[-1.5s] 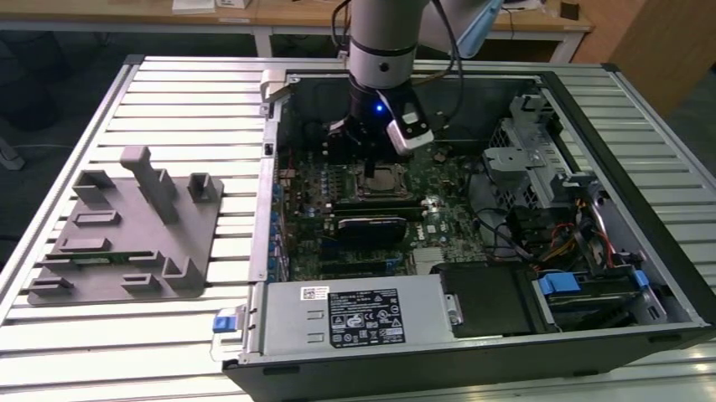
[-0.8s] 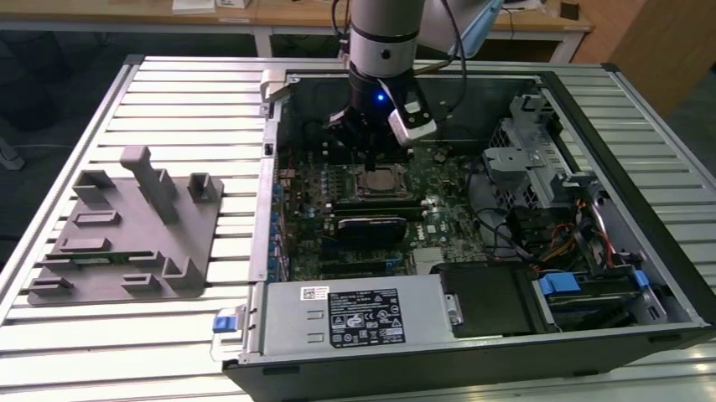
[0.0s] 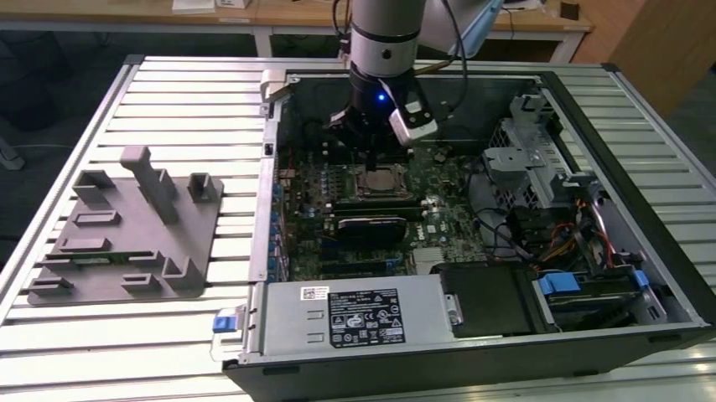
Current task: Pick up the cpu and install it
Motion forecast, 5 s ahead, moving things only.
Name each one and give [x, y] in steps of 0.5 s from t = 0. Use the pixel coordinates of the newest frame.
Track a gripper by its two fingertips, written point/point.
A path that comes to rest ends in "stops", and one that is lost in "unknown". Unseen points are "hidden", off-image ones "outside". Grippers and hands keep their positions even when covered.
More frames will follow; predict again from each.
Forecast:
gripper: [371, 171]/[370, 171] [376, 171]/[376, 171] [382, 170]/[382, 170] [383, 170]/[383, 170] [384, 166]/[383, 166] [384, 164]/[384, 164] [384, 163]/[384, 163] [384, 163]/[384, 163] [383, 163]/[382, 163] [375, 163]/[375, 163] [366, 163]/[366, 163]

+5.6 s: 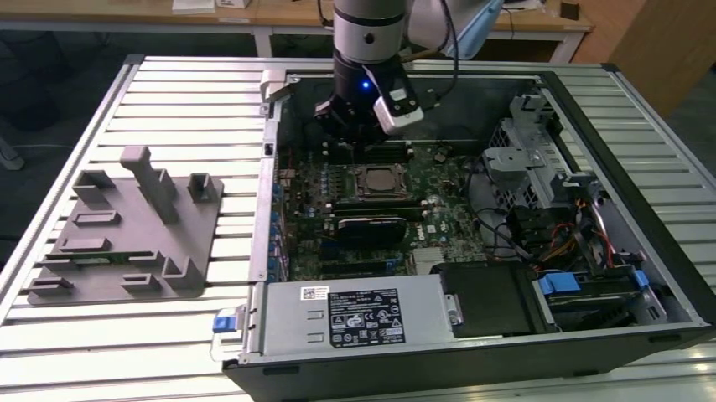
gripper: [357, 163]/[357, 163] [350, 164]/[349, 164] [346, 163]/[346, 162] [344, 157]/[344, 157] [342, 151]/[342, 151] [341, 146]/[340, 146] [340, 143]/[340, 143] [340, 142]/[340, 142] [343, 143]/[343, 143] [349, 143]/[349, 142] [357, 143]/[356, 142]

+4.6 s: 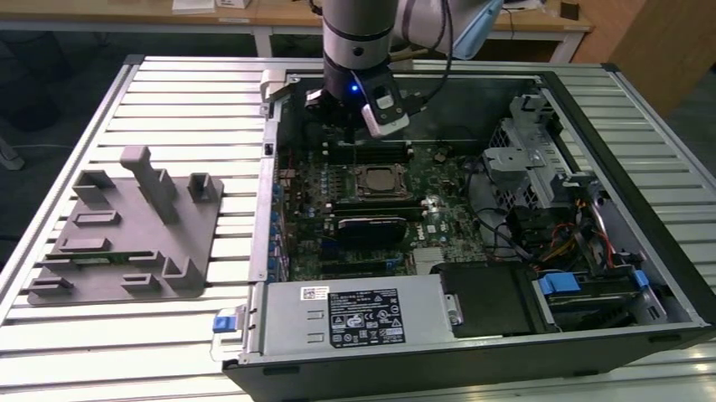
metal CPU socket lever: [355, 151] [362, 153] [369, 156] [375, 157] stops
gripper: [350, 143]/[350, 142] [358, 143]/[358, 142] [363, 143]/[363, 142] [363, 142]/[363, 142] [363, 143]/[363, 143] [364, 146]/[363, 146] [365, 148]/[365, 148] [371, 150]/[371, 150] [377, 151]/[376, 151] stops

